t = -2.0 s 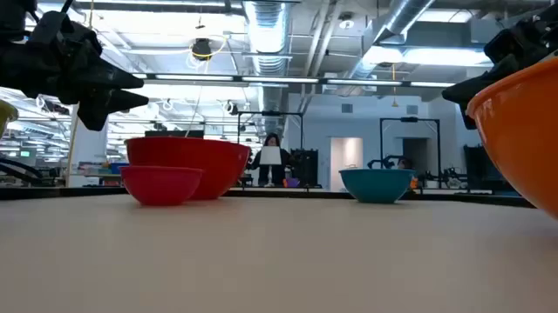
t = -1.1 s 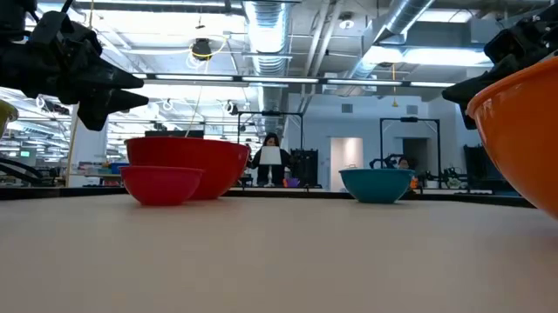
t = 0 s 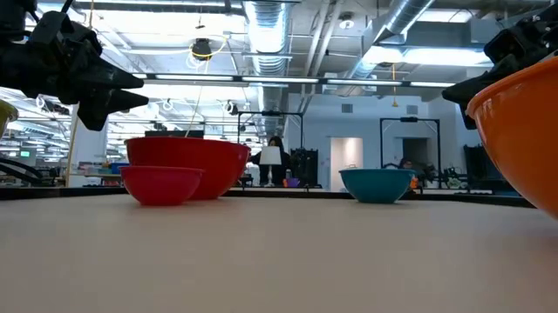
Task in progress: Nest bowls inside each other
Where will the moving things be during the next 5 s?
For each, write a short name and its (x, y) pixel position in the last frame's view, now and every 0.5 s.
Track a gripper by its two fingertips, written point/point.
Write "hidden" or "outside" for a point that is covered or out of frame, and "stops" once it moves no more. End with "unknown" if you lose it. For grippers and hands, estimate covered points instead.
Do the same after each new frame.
orange bowl: (527, 135) (527, 135) (527, 135) (527, 135) (527, 135) (527, 135) (526, 135) (518, 124) (452, 82) (272, 79) (181, 96)
robot's left gripper: (144, 99)/(139, 84) (144, 103)/(142, 84) (144, 105)/(146, 84) (137, 64)/(139, 47) (140, 67)/(145, 60) (140, 72)/(145, 66) (140, 73)/(145, 66) (139, 74)/(145, 66) (137, 76)/(143, 69) (135, 79)/(141, 72) (126, 70)/(135, 66)
robot's right gripper: (447, 96)/(445, 98) (445, 96)/(444, 98) (438, 61)/(436, 63) (432, 17)/(430, 20) (509, 28)/(508, 31) outside outside/(556, 157) outside (415, 84)/(415, 84) (259, 74)/(259, 74) (220, 105)/(220, 106)

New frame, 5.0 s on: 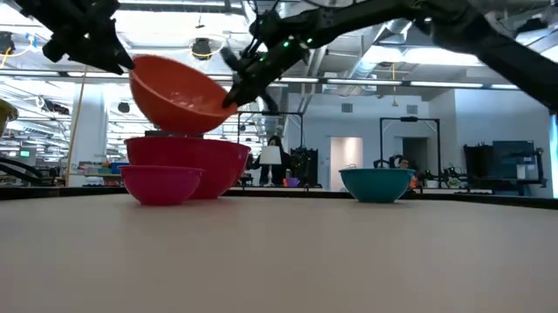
orange bowl: (181, 96) (180, 127) (186, 145) (189, 160) hidden hidden hidden hidden hidden hidden hidden
green bowl: (5, 117) (5, 117) (5, 117) (5, 117) (5, 117) (5, 117) (5, 117) (5, 117) (6, 118) (35, 111) (103, 90)
robot's left gripper: (126, 70)/(135, 66) (117, 76)/(127, 73) (117, 77)/(127, 73) (117, 78)/(128, 74) (117, 80)/(127, 75) (134, 67)/(133, 50) (78, 3)/outside outside (15, 128)/outside outside (19, 83)/(19, 83)
robot's right gripper: (220, 105)/(220, 106) (220, 134)/(220, 134) (222, 134)/(226, 137) (223, 134)/(234, 140) (220, 130)/(233, 140) (228, 90)/(239, 103) (266, 32)/(272, 55) outside outside outside outside

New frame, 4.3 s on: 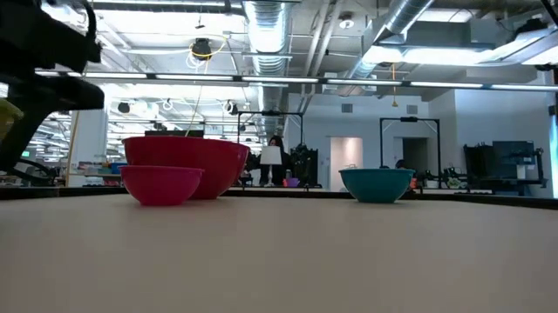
green bowl: (8, 119) (76, 99) (144, 78) (205, 61) (232, 58) (239, 61) (228, 66) (210, 97) (196, 122) (193, 126) (189, 132)
robot's left gripper: (1, 163)/outside outside (130, 66)/(130, 66) (172, 69)/(173, 69) (194, 66)/(195, 65) (184, 36)/(191, 25) (128, 70)/(122, 58) (129, 95)/(129, 95) stops
robot's right gripper: outside outside outside outside/(273, 16) (265, 50)/(272, 53) (273, 69)/(273, 69) (256, 82)/(257, 82) (224, 114)/(224, 115) (223, 131)/(223, 132) (219, 144)/(220, 144) (218, 145)/(219, 146)

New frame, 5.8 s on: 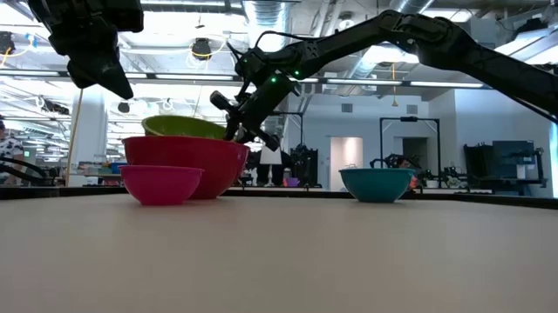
green bowl: (185, 141) (186, 156) hidden hidden hidden hidden hidden hidden hidden hidden hidden
teal bowl: (377, 185) (377, 185) (377, 185) (377, 185) (377, 185) (376, 185) (374, 185) (371, 185) (347, 162) (290, 104) (231, 96)
robot's left gripper: (130, 93)/(130, 93) (129, 93)/(129, 93) (127, 93)/(127, 93) (126, 93)/(126, 93) (147, 86)/(147, 86) (161, 57)/(161, 57) (120, 70)/(120, 70) (115, 92)/(115, 92) (114, 100)/(114, 100) stops
robot's right gripper: (217, 146)/(221, 149) (214, 143)/(224, 151) (217, 128)/(230, 139) (222, 113)/(234, 124) (313, 94)/(324, 99) (374, 118)/(386, 121) (395, 168)/(407, 170) (390, 182)/(400, 184) (378, 174)/(379, 174) (311, 106)/(311, 106) (251, 97)/(251, 98)

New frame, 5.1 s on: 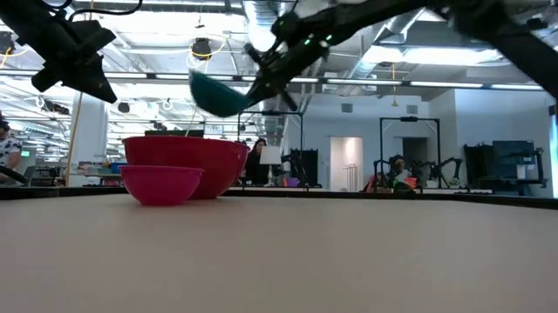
teal bowl: (219, 95) (199, 127) (188, 147) hidden hidden hidden hidden hidden hidden hidden hidden
robot's left gripper: (115, 101)/(115, 101) (115, 101)/(115, 101) (115, 100)/(115, 100) (115, 100)/(115, 100) (115, 100)/(115, 100) (116, 100)/(116, 100) (116, 101)/(116, 101) (116, 101)/(116, 101) (116, 101)/(116, 101) (120, 98)/(120, 98) (124, 90)/(124, 90)
robot's right gripper: (241, 101)/(241, 101) (222, 132)/(222, 132) (215, 148)/(215, 148) (221, 152)/(221, 152) (218, 151)/(222, 154) (218, 151)/(222, 154) (220, 151)/(225, 155) (215, 142)/(229, 153) (224, 118)/(237, 130) (205, 103)/(222, 119) (188, 153)/(211, 162)

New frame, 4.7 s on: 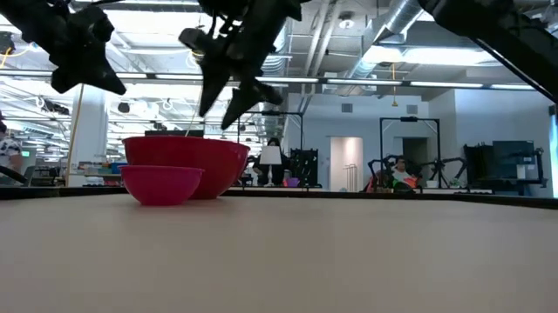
small pink bowl: (161, 185) (161, 185) (154, 181) (144, 147) (160, 76) (191, 95) (191, 117) (196, 138) hidden hidden hidden
robot's right gripper: (199, 116)/(219, 127) (185, 175)/(209, 182) (180, 186)/(191, 189) (168, 151)/(169, 151) (179, 89)/(179, 90) (206, 100)/(206, 100) (209, 125)/(209, 125) (215, 144)/(215, 144) (215, 152)/(215, 152) (214, 159)/(215, 159) (211, 157)/(217, 161)

